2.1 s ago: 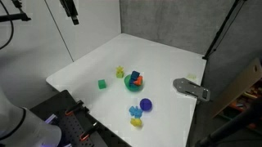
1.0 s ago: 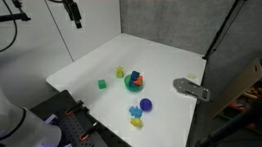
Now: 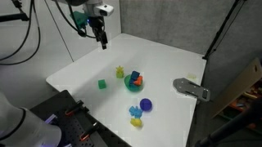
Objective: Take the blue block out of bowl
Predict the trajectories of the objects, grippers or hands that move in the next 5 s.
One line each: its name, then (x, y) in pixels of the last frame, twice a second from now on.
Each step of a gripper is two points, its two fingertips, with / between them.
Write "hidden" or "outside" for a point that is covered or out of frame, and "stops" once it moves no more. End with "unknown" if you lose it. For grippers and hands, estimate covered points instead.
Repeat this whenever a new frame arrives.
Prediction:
dark blue block: (135, 76) (135, 76) (135, 76) (135, 76) (135, 76) (135, 76) (135, 76) (135, 76) (135, 75) (135, 74) (136, 68)
gripper: (105, 50)/(99, 43) (113, 62)/(108, 55) (114, 67)/(109, 60) (120, 67)/(115, 60) (129, 69)/(124, 62) (133, 71)/(128, 64) (137, 73)/(130, 67) (140, 75)/(133, 70) (139, 75)/(132, 70) (138, 74)/(134, 71) (140, 68)/(136, 65)

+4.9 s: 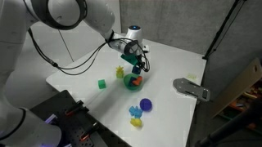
dark blue block: (136, 70) (134, 62) (124, 58) (113, 59) (110, 61) (108, 63) (102, 67) (98, 73) (98, 76) (98, 79) (98, 81)
gripper: (140, 70)/(135, 67) (137, 62)/(133, 59) (127, 58)/(123, 54) (117, 59)/(112, 56) (113, 62)/(108, 59) (112, 62)/(107, 59) (106, 66)/(101, 64) (102, 72)/(97, 70) (103, 79)/(98, 76) stops

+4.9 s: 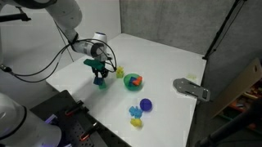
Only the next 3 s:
dark blue block: (98, 81) (99, 85) (100, 89) stops
gripper: (103, 80)/(97, 78) (104, 80)/(97, 77) (106, 77)/(97, 74) (109, 70)/(101, 67) (116, 63)/(108, 59) (119, 59)/(110, 54) (116, 48)/(105, 42)

